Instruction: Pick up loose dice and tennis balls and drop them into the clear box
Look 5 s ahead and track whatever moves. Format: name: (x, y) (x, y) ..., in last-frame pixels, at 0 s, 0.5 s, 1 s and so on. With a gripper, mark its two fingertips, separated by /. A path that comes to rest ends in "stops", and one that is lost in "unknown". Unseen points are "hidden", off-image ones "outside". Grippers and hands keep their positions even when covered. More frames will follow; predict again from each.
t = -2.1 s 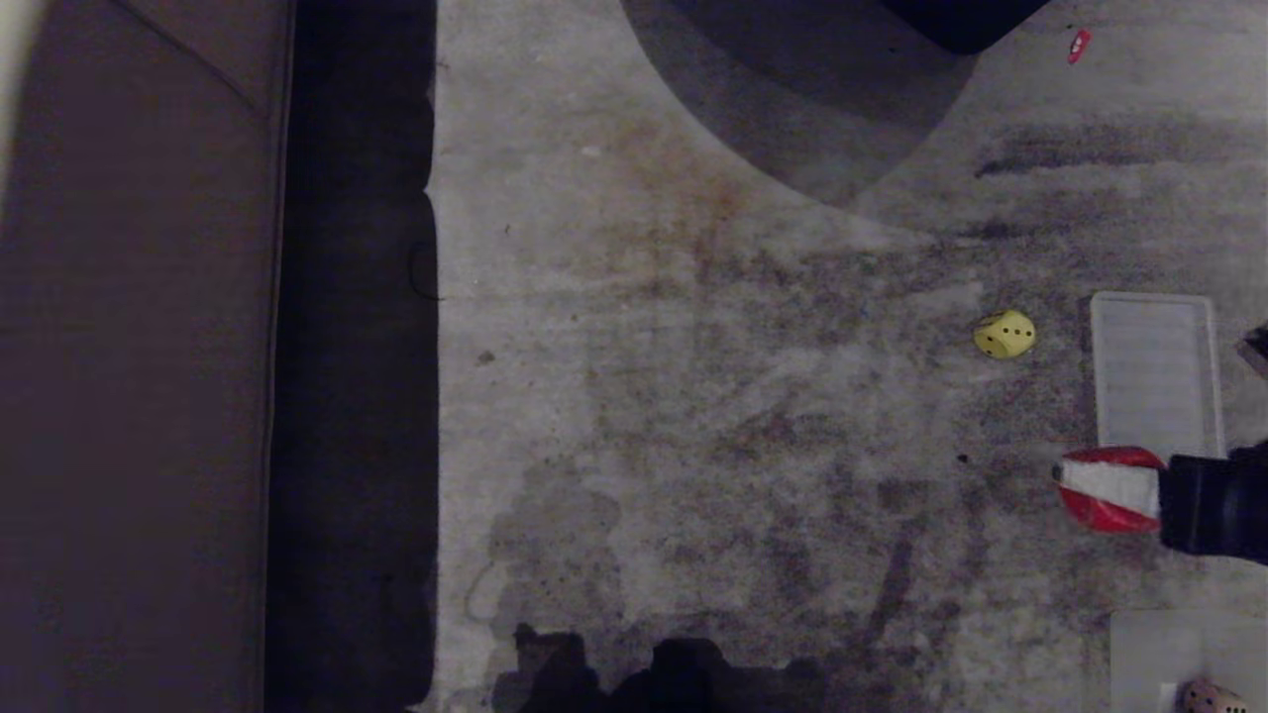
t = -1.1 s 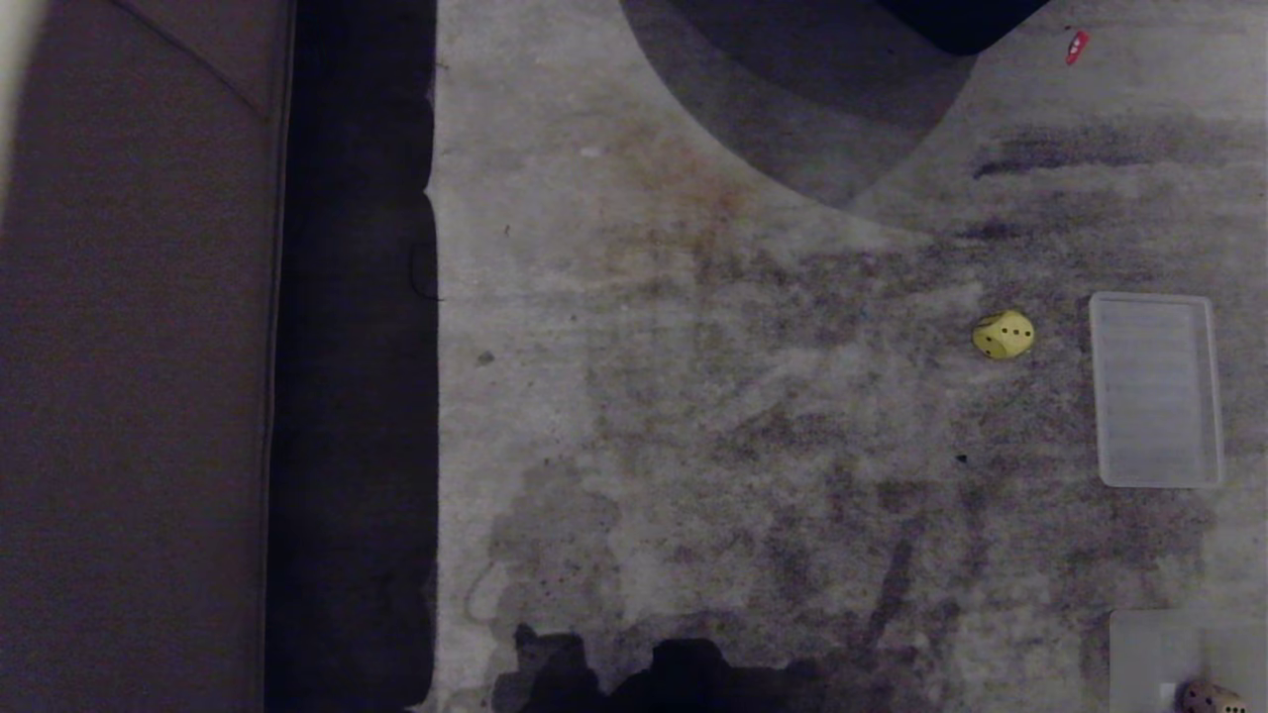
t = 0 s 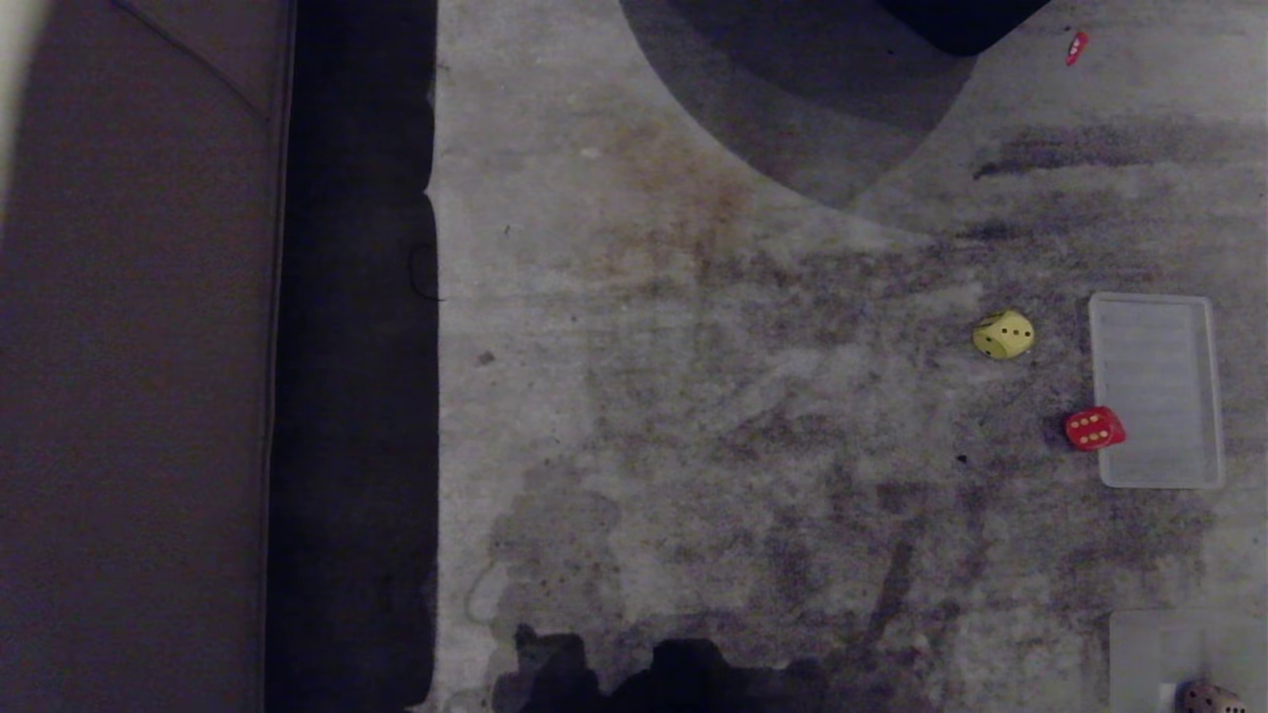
red die: (1094, 428) (1096, 426) (1096, 426) (1096, 426) (1096, 426) (1096, 426) (1096, 426) (1096, 426) (1096, 426) (1096, 426) (1016, 376)
clear plastic lid: (1157, 390) (1157, 390) (1157, 390) (1157, 390) (1157, 390) (1157, 390) (1157, 390) (1157, 390) (1157, 390) (1157, 390) (1076, 333)
robot's right gripper: outside outside outside outside outside outside outside (1264, 612)/(1266, 612) outside outside outside

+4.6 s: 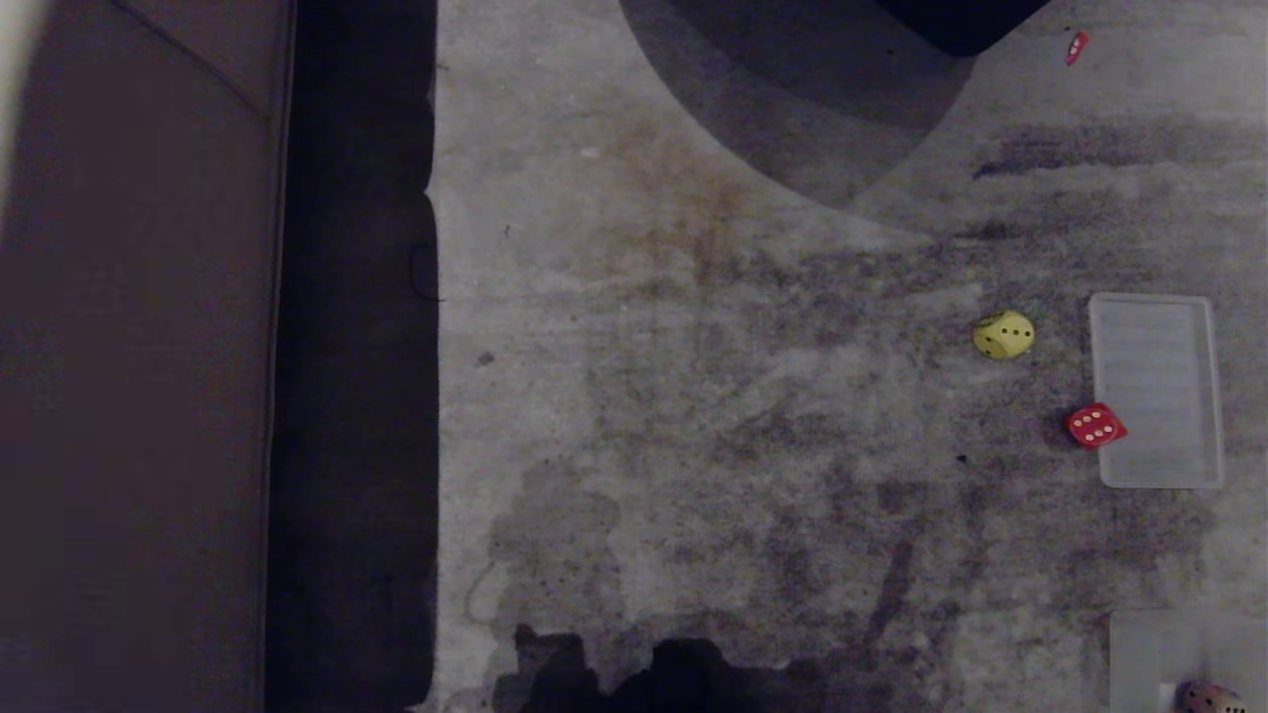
red die: (1096, 426) (997, 364) (906, 316) (867, 295) (875, 284) (882, 276) (889, 268) stops
clear plastic lid: (1157, 390) (1056, 318) (962, 262) (923, 236) (931, 222) (939, 211) (948, 200) stops
robot's right gripper: outside outside outside outside outside outside outside (1045, 446)/(1047, 447) (912, 369)/(945, 373) (883, 330)/(938, 332) (865, 321)/(927, 324)

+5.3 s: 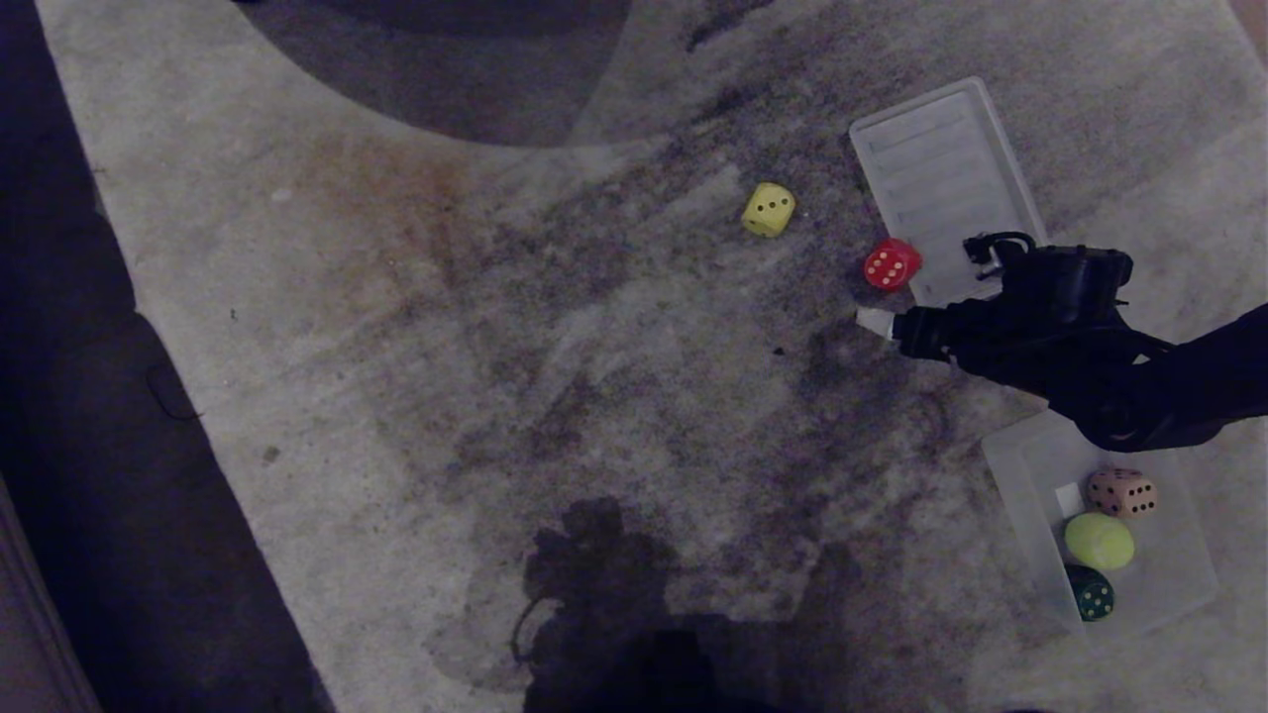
red die: (892, 265) (892, 265) (892, 265) (892, 265) (888, 265) (884, 264) (884, 268) (892, 282) (919, 290) (996, 370) (1100, 501)
robot's right gripper: (860, 311)/(923, 314) (859, 307)/(924, 310) (864, 293)/(931, 296) (862, 285)/(928, 286) (856, 281)/(922, 275) (854, 277)/(919, 269) (871, 277)/(904, 273) (873, 285)/(906, 281) (892, 289)/(926, 289) (949, 279)/(986, 285) (1014, 370)/(1057, 375)

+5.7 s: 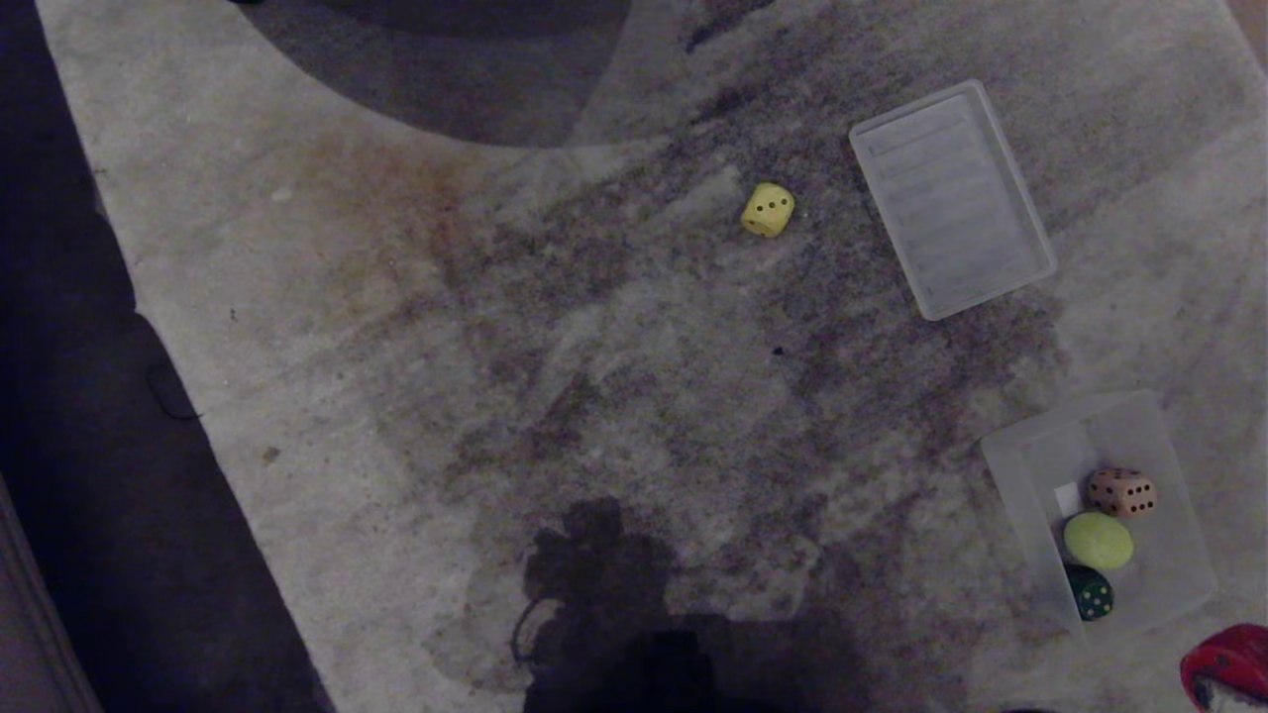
clear plastic lid: (953, 198) (953, 198) (953, 198) (953, 198) (953, 198) (953, 198) (937, 220) (911, 257) (888, 294) (871, 329) (856, 363)
robot's right gripper: (1206, 679)/(1264, 676) outside outside stops

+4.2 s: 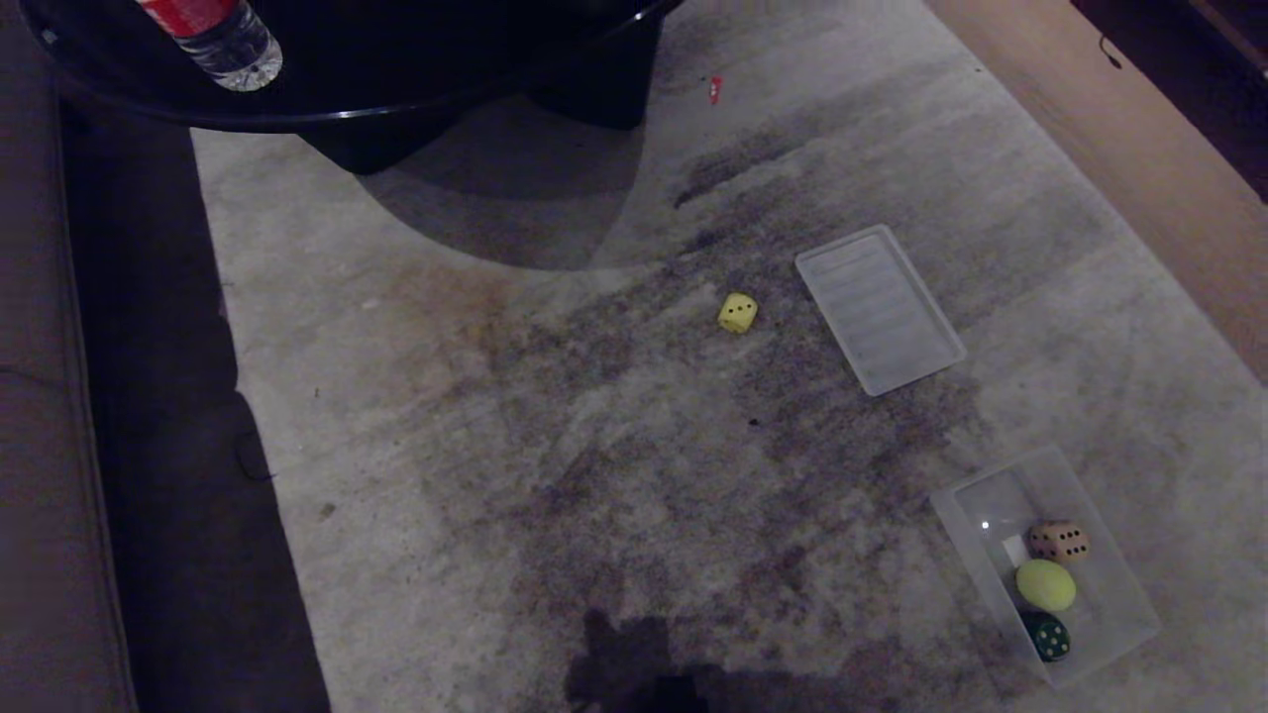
clear plastic lid: (880, 309) (865, 343) (851, 376) (840, 407) (833, 439) (829, 472) (825, 500) (823, 518) (828, 530) (831, 554) (793, 544)

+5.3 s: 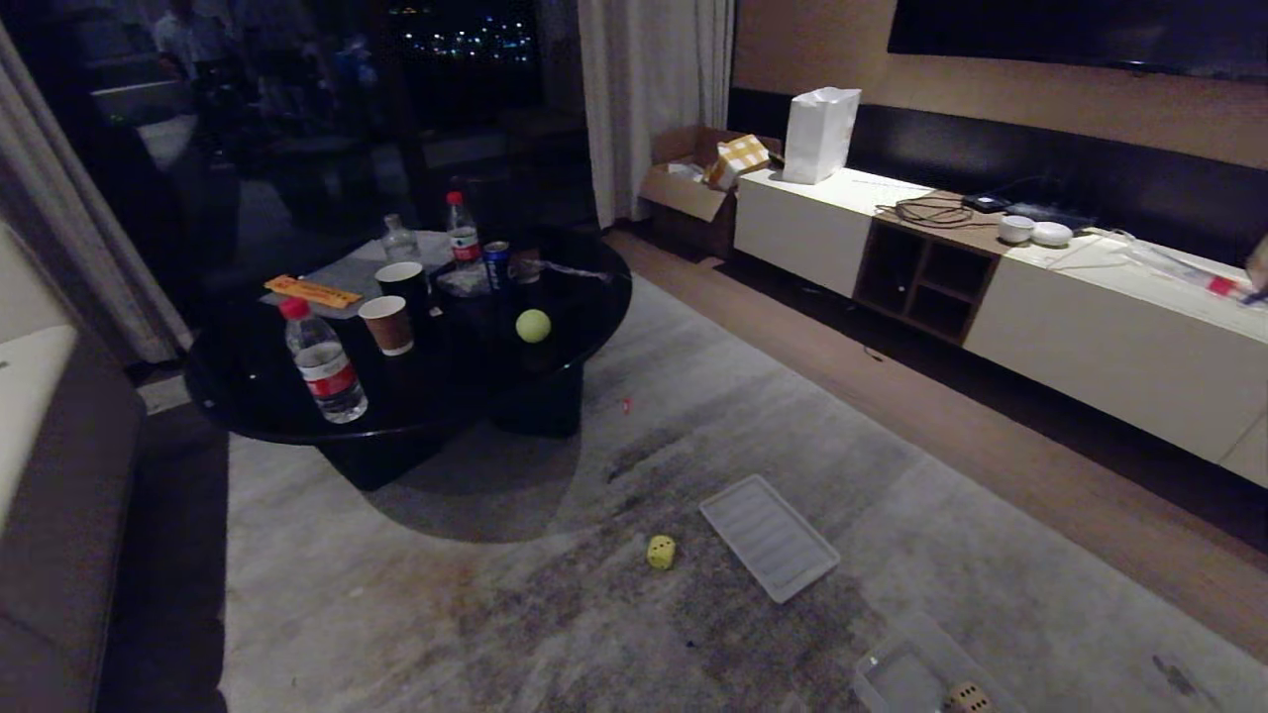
clear plastic lid: (769, 537) (663, 533) (598, 527) (592, 517) (588, 506) (586, 491) (584, 459) (581, 427) (577, 395) (573, 361) (569, 337)

